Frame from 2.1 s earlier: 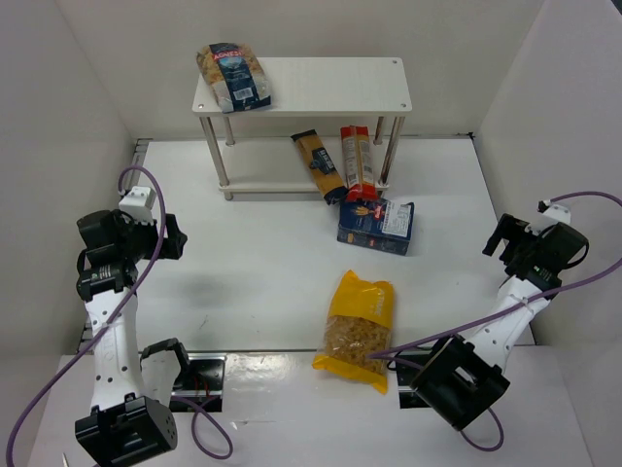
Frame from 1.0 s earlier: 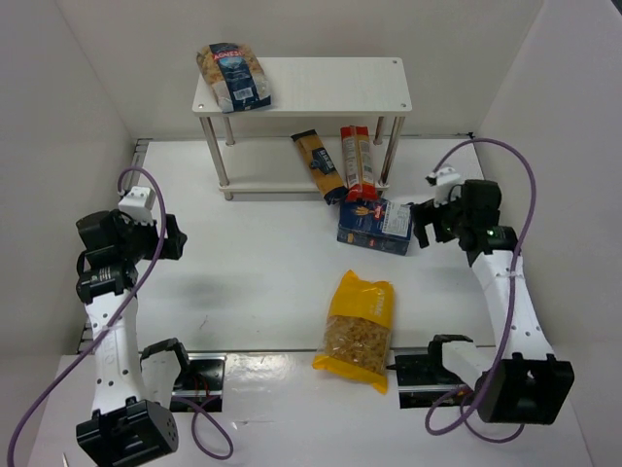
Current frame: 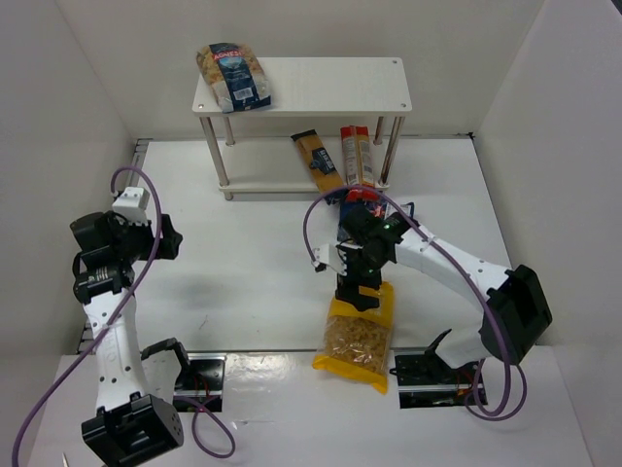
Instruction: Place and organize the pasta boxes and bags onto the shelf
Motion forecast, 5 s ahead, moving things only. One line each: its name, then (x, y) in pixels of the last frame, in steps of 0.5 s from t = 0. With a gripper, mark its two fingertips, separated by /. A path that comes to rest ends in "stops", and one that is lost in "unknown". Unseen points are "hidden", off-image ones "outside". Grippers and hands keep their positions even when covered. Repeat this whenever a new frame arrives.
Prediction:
yellow pasta bag: (358, 330) (358, 330) (350, 327) (301, 298) (281, 274) (275, 255) (261, 245) (257, 242) (246, 232) (238, 246) (241, 243)
robot's left gripper: (146, 233)/(180, 235) (145, 233)/(179, 235) (146, 233)/(179, 235) (145, 233)/(178, 235) (144, 233)/(178, 236) (186, 232)/(209, 250) (202, 244)/(217, 268) (205, 244)/(219, 269) (207, 244)/(219, 269) (214, 234)/(223, 257) (222, 236)/(228, 257)
robot's right gripper: (360, 310)/(358, 278) (363, 320)/(361, 290) (348, 310)/(348, 308) (291, 268)/(292, 265) (287, 257)/(288, 255) (280, 242)/(282, 239) (265, 229)/(266, 226) (261, 230)/(262, 227) (245, 217)/(245, 214) (236, 232)/(236, 230) (234, 227)/(234, 224)

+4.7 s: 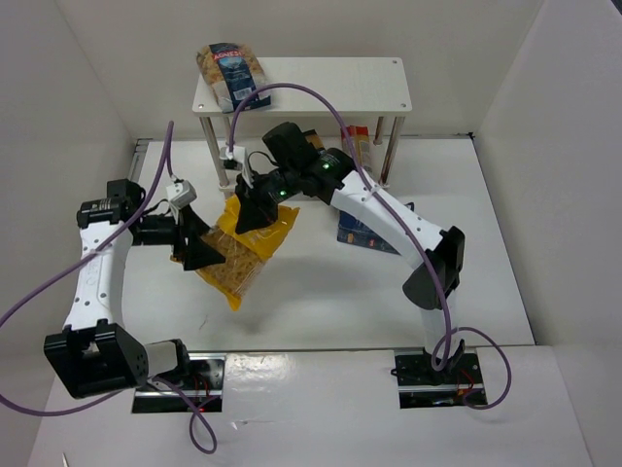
yellow pasta bag: (240, 245) (241, 242) (240, 241) (235, 244) (237, 240) (240, 232) (241, 229) (240, 232) (235, 224) (221, 221) (212, 226)
robot's left gripper: (218, 235)/(226, 258) (223, 237)/(229, 256) (230, 248)/(231, 252) (225, 248)/(227, 253) (227, 246)/(230, 250) (234, 227)/(236, 230) (230, 231)/(230, 233) (228, 232)/(228, 236) (222, 228)/(224, 234) (211, 223)/(216, 228) (205, 226)/(212, 231)
robot's right gripper: (235, 231)/(235, 228) (234, 227)/(234, 224) (235, 225)/(235, 222) (248, 242)/(253, 213) (369, 206)/(392, 186) (436, 208)/(468, 198) (451, 218)/(483, 214) (451, 224)/(483, 221) (449, 225)/(481, 221) stops

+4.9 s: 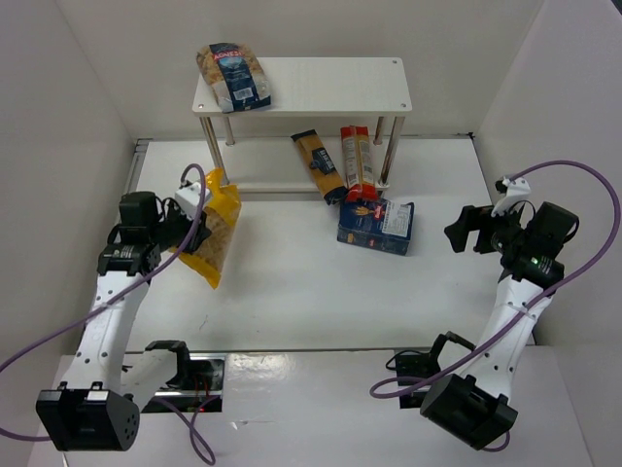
yellow pasta bag: (209, 226) (226, 225) (242, 225) (266, 220) (268, 207) (269, 192) (270, 179) (269, 169) (271, 168) (275, 168) (276, 169)
robot's left gripper: (205, 226)/(211, 231) (224, 231)/(230, 237) (240, 219)/(245, 226) (252, 220)/(255, 228) (255, 200)/(258, 208) (264, 183)/(266, 190) (274, 171)/(274, 179) (268, 168)/(269, 175) (266, 165)/(266, 172) (267, 167)/(268, 174) (272, 166)/(273, 173)
robot's right gripper: (447, 228)/(480, 223) (446, 229)/(481, 223) (444, 232)/(480, 224) (439, 235)/(475, 224) (431, 237)/(466, 224) (431, 236)/(465, 224) stops

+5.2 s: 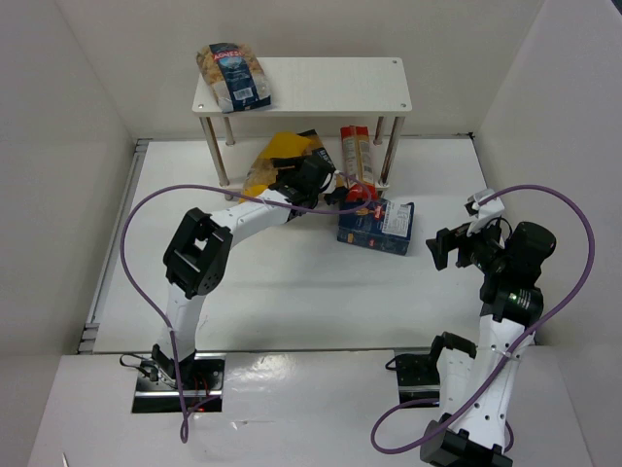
yellow pasta bag: (277, 170) (277, 174) (278, 179) (281, 187) stops
robot's left gripper: (272, 159)/(274, 181) (274, 159)/(276, 189) (304, 178)/(306, 210) (296, 173)/(306, 210) (220, 190)/(244, 218) (186, 214)/(212, 219) (124, 233)/(159, 225) (90, 242)/(130, 228) (84, 249)/(127, 235) (88, 249)/(126, 234) (98, 243)/(137, 234)
robot's right gripper: (428, 239)/(461, 225) (428, 240)/(462, 225) (428, 240)/(463, 225) (431, 228)/(465, 219) (438, 206)/(469, 199) (415, 222)/(442, 203) (339, 272)/(344, 238) (297, 273)/(299, 240) (292, 256)/(298, 225) (296, 243)/(303, 214) (289, 237)/(296, 214)

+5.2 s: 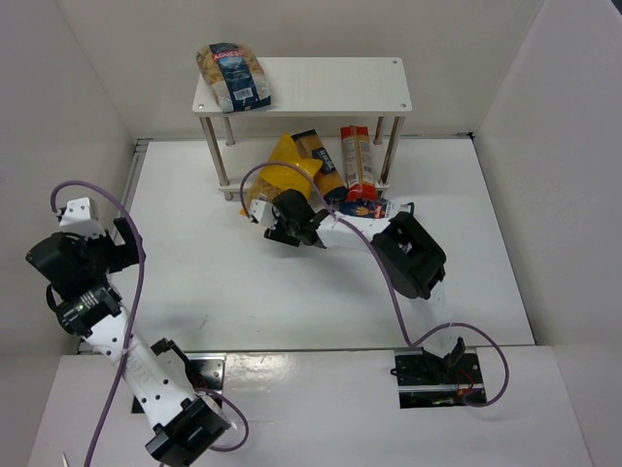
yellow pasta bag: (281, 189) (281, 188) (281, 180) (281, 174) (276, 169) (271, 165) stops
robot's left gripper: (100, 245)/(138, 236) (100, 245)/(139, 236) (100, 242)/(139, 234) (100, 239)/(139, 231) (100, 238)/(139, 230) (100, 238)/(139, 230) (99, 238)/(138, 231) (96, 235)/(136, 229) (97, 231)/(136, 225) (97, 230)/(137, 226) (96, 224)/(138, 225)
robot's right gripper: (287, 235)/(292, 217) (289, 228)/(289, 228) (294, 196)/(294, 196) (297, 182)/(297, 182) (291, 170)/(291, 170) (286, 164)/(286, 164) (282, 159)/(282, 159) (283, 158)/(283, 158) (279, 159)/(284, 152) (275, 173)/(291, 150) (316, 212)/(336, 182)

